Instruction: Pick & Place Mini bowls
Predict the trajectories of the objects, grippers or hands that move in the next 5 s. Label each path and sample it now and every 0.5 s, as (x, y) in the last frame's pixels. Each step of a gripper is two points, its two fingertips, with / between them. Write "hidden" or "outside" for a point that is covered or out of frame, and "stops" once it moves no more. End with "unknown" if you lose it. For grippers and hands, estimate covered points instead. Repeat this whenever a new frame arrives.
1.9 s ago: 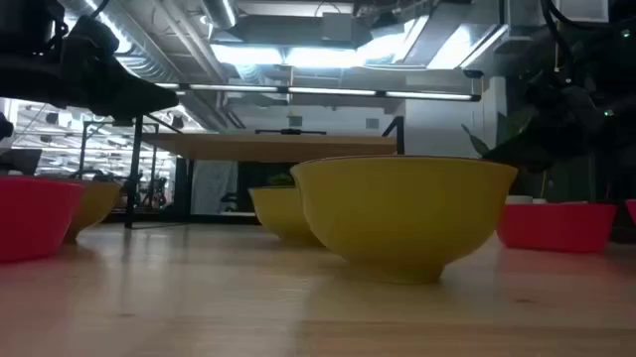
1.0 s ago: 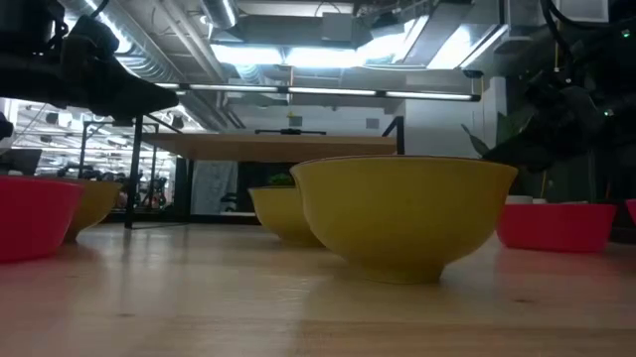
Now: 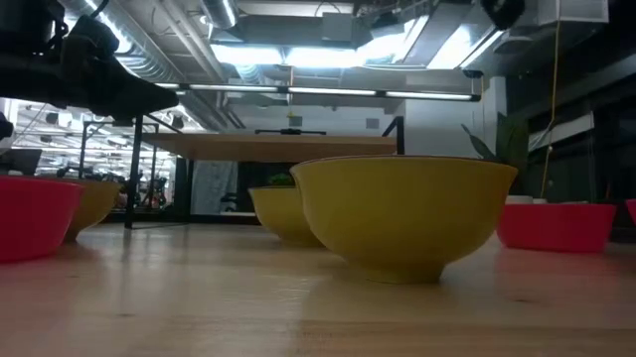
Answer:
red mini bowl: (555, 227) (555, 227) (555, 227) (555, 227) (555, 227) (555, 227) (555, 227) (555, 227) (555, 227) (542, 226) (530, 210)
robot's right gripper: outside outside (393, 20)/(393, 22) (466, 83)/(467, 84) (480, 107)/(489, 106) (517, 148)/(530, 146) (515, 202)/(528, 203) (518, 231)/(529, 231) (506, 228)/(517, 229) (508, 227)/(508, 227) (506, 224)/(506, 224)

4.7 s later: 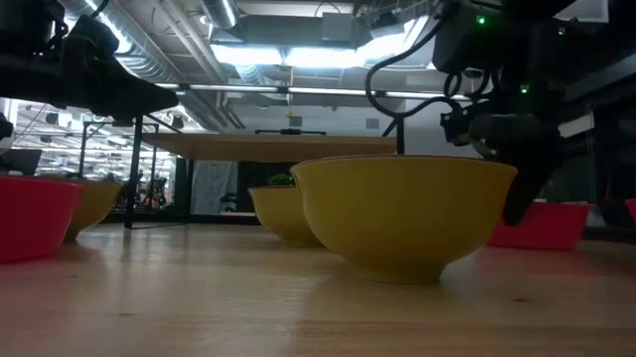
red mini bowl: (533, 225) (528, 199) (524, 174) (483, 117) (431, 56) hidden hidden hidden hidden hidden (374, 2)
robot's right gripper: (504, 227)/(504, 227) (504, 206)/(504, 206) (492, 147)/(492, 147) (461, 72)/(461, 72) (422, 9)/(422, 9) outside outside outside outside outside outside

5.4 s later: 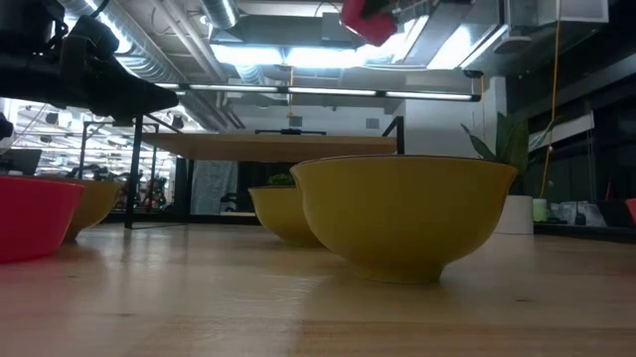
red mini bowl: (368, 19) (358, 54) (345, 97) (342, 118) (345, 122) (347, 124) (347, 124) (345, 125) (341, 129) stops
robot's right gripper: (365, 16)/(365, 16) (354, 43)/(354, 43) (338, 91)/(338, 92) (338, 114)/(338, 114) (341, 115)/(341, 116) (341, 120)/(341, 120) (342, 121)/(342, 121) (342, 121)/(342, 122) (342, 122)/(342, 123) (339, 115)/(339, 117) (332, 91)/(332, 93)

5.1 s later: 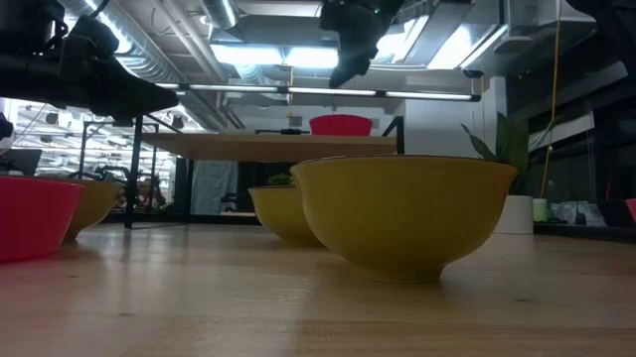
robot's right gripper: (332, 83)/(332, 85) (335, 50)/(334, 54) (357, 29)/(354, 35) outside outside outside outside outside outside outside outside

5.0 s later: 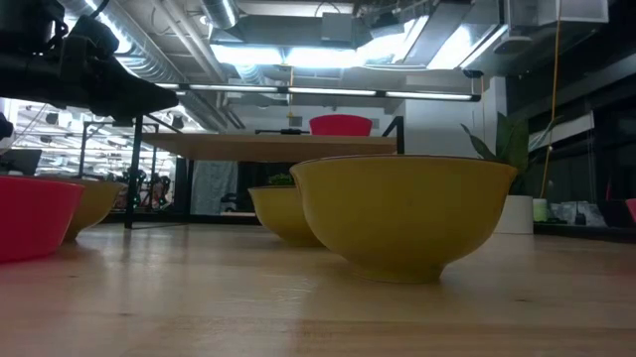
red mini bowl: (634, 213) (634, 213) (634, 213) (634, 213) (634, 213) (634, 213) hidden hidden hidden (630, 50) (618, 6)

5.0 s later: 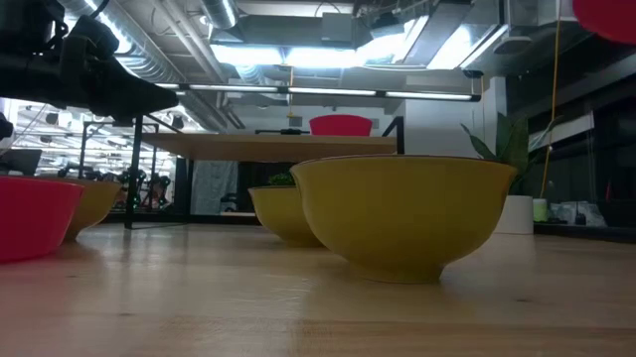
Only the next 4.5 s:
red mini bowl: (618, 6) hidden hidden (346, 0) (316, 3) (300, 7) (286, 11) (279, 11) (291, 14) (302, 21)
robot's right gripper: outside outside outside outside outside outside outside outside (293, 8)/(293, 8) (313, 31)/(313, 31)

